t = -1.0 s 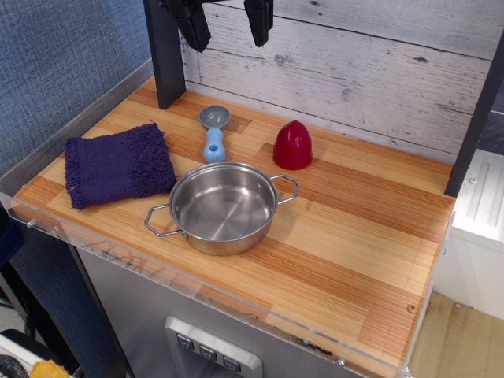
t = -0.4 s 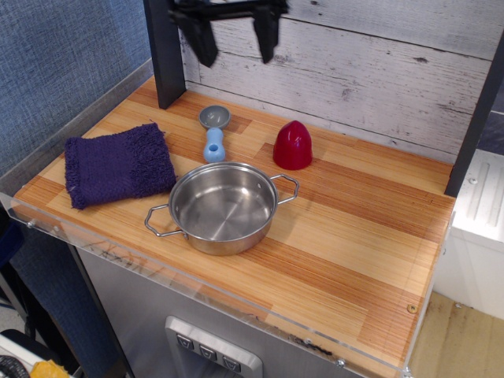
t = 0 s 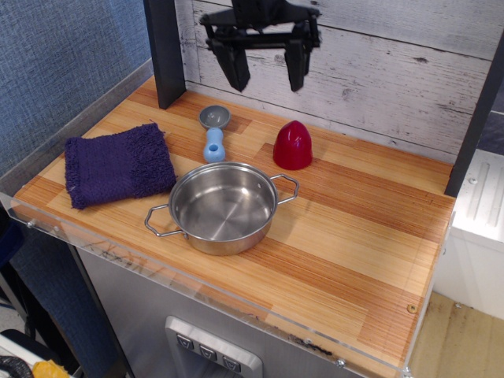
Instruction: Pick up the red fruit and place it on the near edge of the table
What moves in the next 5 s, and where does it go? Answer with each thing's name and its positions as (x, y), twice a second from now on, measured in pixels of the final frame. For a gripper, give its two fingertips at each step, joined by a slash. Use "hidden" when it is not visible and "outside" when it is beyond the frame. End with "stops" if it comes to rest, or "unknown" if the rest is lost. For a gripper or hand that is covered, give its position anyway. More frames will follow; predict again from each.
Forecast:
red toy fruit: (293, 146) (293, 146) (291, 146) (286, 144) (281, 143) (288, 147) (287, 135) (287, 77) (298, 65) (298, 133) (298, 201)
black robot gripper: (241, 91)/(296, 91) (249, 116)/(302, 119) (253, 137)/(304, 142) (257, 153)/(307, 159) (258, 154)/(302, 163) (265, 158)/(308, 166) (265, 146)/(308, 151) (262, 93)/(309, 97) (271, 83)/(321, 87) (271, 144)/(318, 160) (270, 206)/(315, 232)

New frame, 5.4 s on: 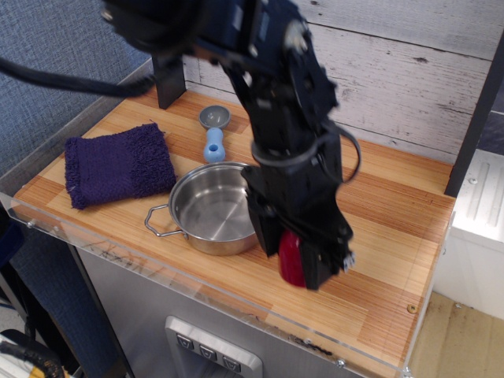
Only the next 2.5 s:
red toy fruit: (298, 256) (310, 269) (321, 282) (326, 287) stops
black robot gripper: (270, 255)/(313, 290) (280, 266)/(325, 302) (290, 276)/(338, 313) (295, 255)/(347, 291) (296, 214)/(352, 246) (298, 180)/(357, 209)

